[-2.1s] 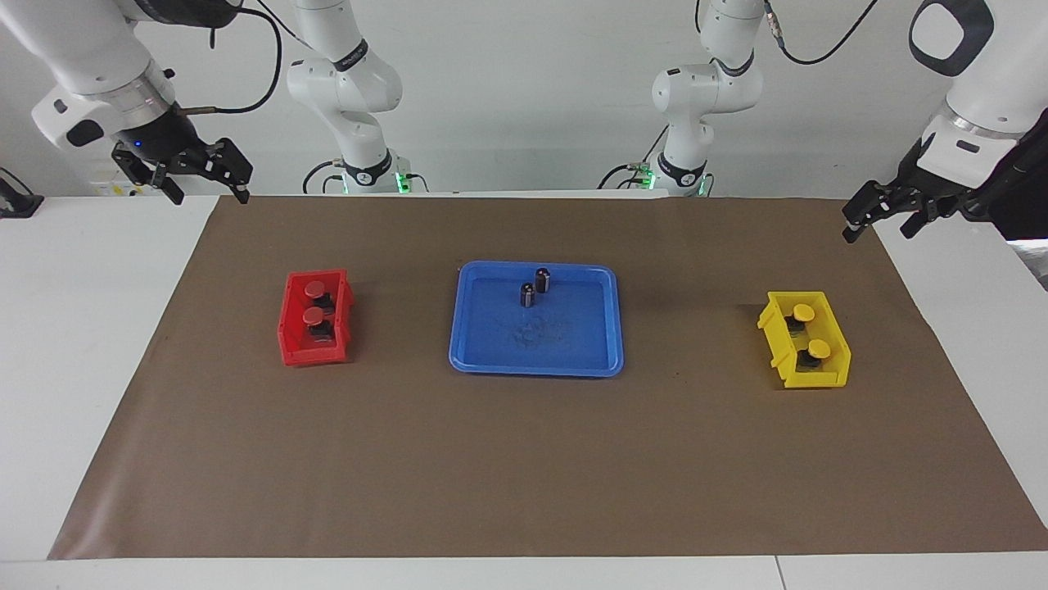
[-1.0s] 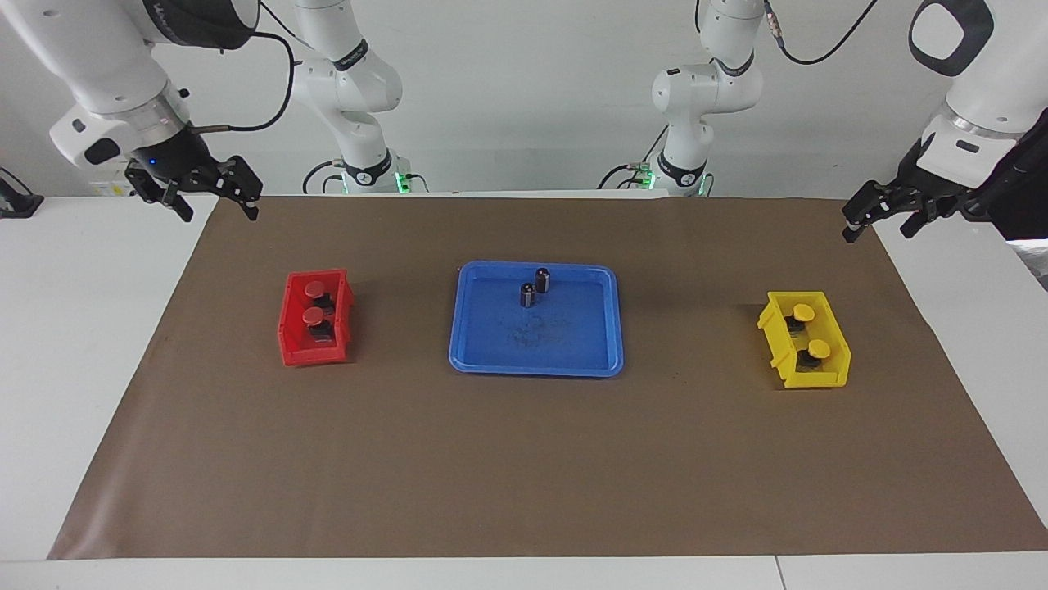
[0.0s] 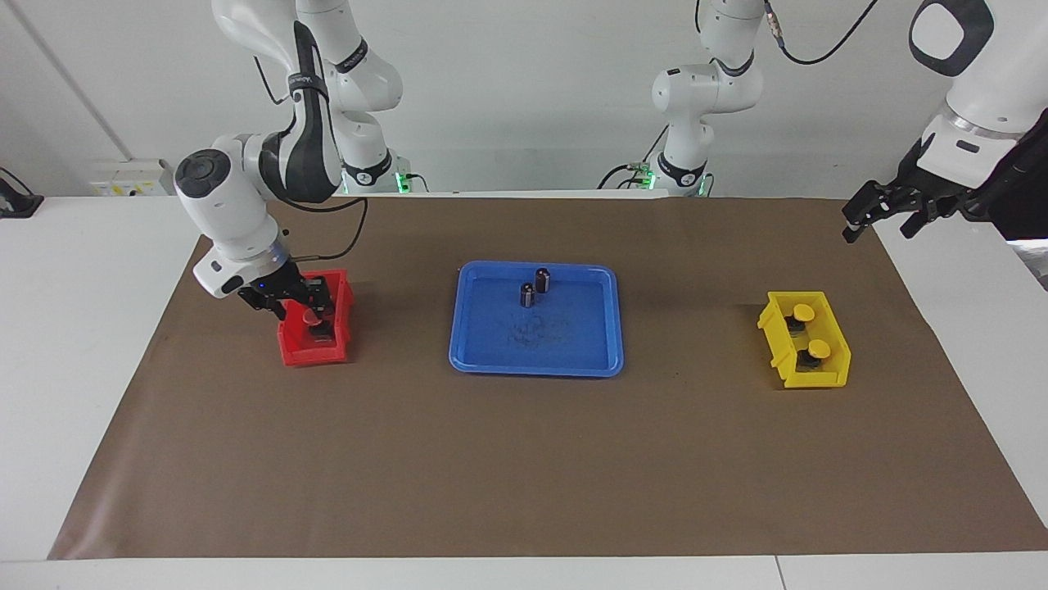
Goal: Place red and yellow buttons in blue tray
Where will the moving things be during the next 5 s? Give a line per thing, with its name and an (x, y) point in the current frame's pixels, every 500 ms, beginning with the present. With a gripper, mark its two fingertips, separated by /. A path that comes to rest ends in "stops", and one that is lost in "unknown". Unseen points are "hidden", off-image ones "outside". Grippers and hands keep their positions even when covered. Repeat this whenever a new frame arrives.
red button: (318, 325) (318, 325) (318, 325) (310, 322) (336, 308) (460, 325) (522, 332) (530, 329) stops
robot's left gripper: (852, 238)/(906, 233) (852, 238)/(906, 233) (852, 238)/(906, 233) (852, 238)/(906, 233) (852, 238)/(906, 233) (849, 238)/(903, 234) (847, 245)/(900, 241) (847, 257)/(899, 253) (822, 335)/(859, 333) (815, 357)/(849, 355) (810, 354)/(842, 351)
robot's right gripper: (284, 317)/(319, 316) (291, 322)/(322, 320) (297, 323)/(325, 322) (297, 322)/(318, 320) (300, 300)/(325, 298) (480, 321)/(501, 322) (518, 329)/(539, 331) (519, 329)/(540, 331) (453, 324)/(504, 330) (318, 293)/(369, 292) (298, 294)/(337, 290)

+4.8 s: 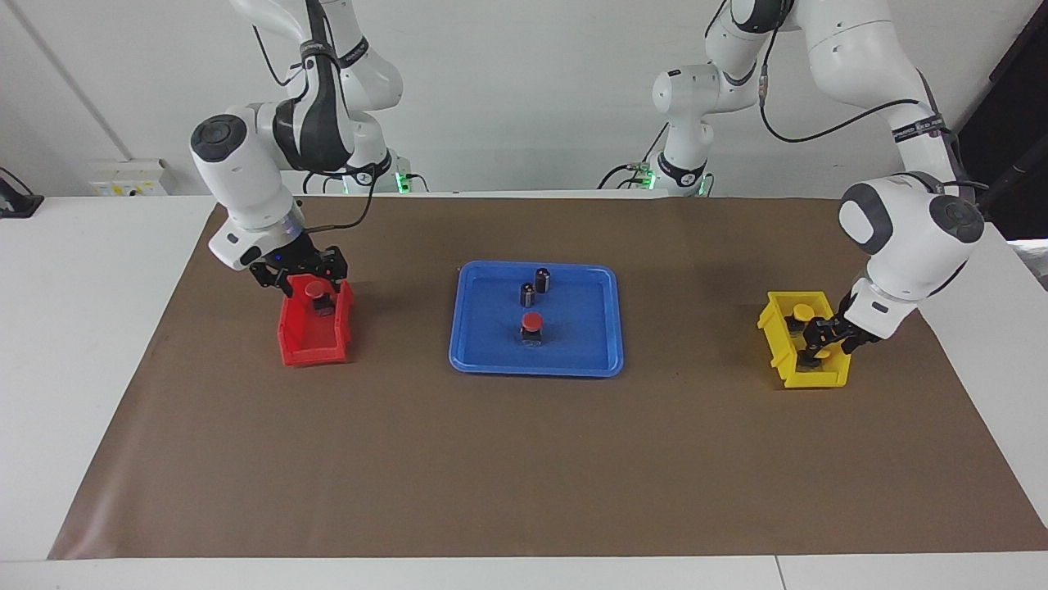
red button: (319, 298) (319, 298) (319, 298) (319, 298) (319, 298) (319, 298) (316, 297) (309, 295) (440, 318) (488, 334) (488, 333)
yellow button: (812, 354) (812, 354) (815, 349) (794, 327) (614, 322) (589, 327) (570, 331) stops
robot's left gripper: (812, 354)/(845, 351) (808, 354)/(840, 352) (815, 351)/(835, 350) (750, 326)/(772, 325) (595, 320)/(616, 320) (559, 328)/(578, 327) (563, 331)/(582, 330) (558, 323)/(601, 320) (699, 315)/(750, 311) (820, 317)/(871, 316) (820, 322)/(854, 323)
robot's right gripper: (291, 294)/(337, 290) (302, 299)/(337, 294) (303, 301)/(332, 296) (302, 299)/(330, 295) (302, 297)/(330, 292) (302, 295)/(328, 289) (307, 294)/(326, 291) (293, 289)/(315, 285) (427, 311)/(449, 310) (481, 331)/(501, 330) (475, 328)/(496, 328)

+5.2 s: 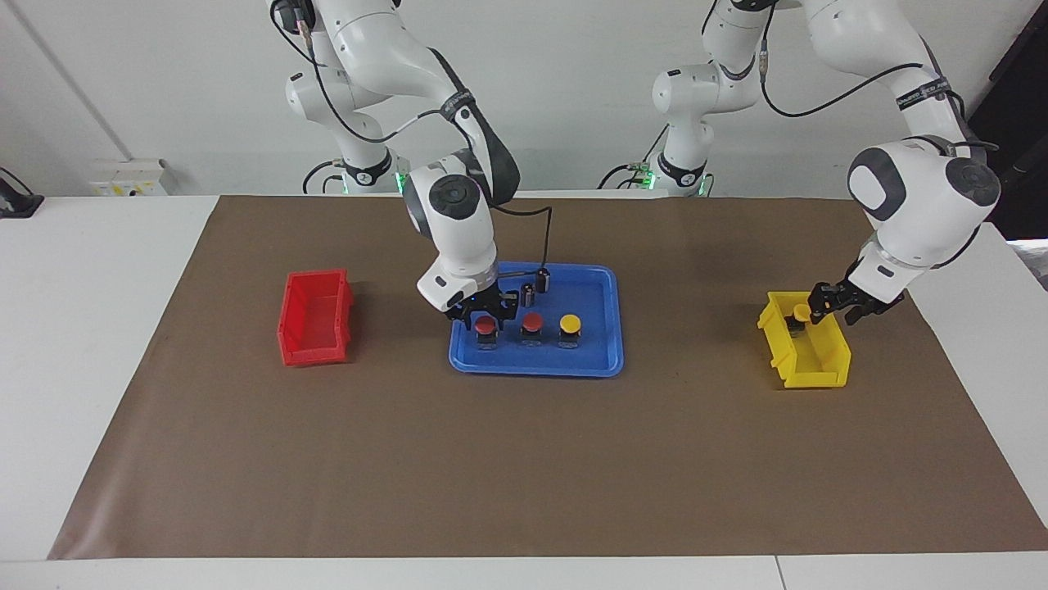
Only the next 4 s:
yellow button: (799, 318) (799, 318) (800, 318) (798, 312) (714, 301) (614, 322) (602, 327) stops
robot's left gripper: (813, 320)/(845, 321) (798, 316)/(829, 317) (794, 318)/(817, 319) (823, 300)/(845, 301) (697, 295)/(719, 295) (602, 320)/(622, 319) (597, 326)/(616, 325) (599, 321)/(642, 319) (712, 308)/(762, 307)
robot's right gripper: (468, 328)/(500, 328) (350, 290)/(405, 298) (219, 236)/(280, 240) (178, 218)/(236, 224) (163, 215)/(220, 221) (166, 214)/(223, 219) (180, 216)/(238, 220) (225, 222)/(285, 220) (242, 223)/(302, 219)

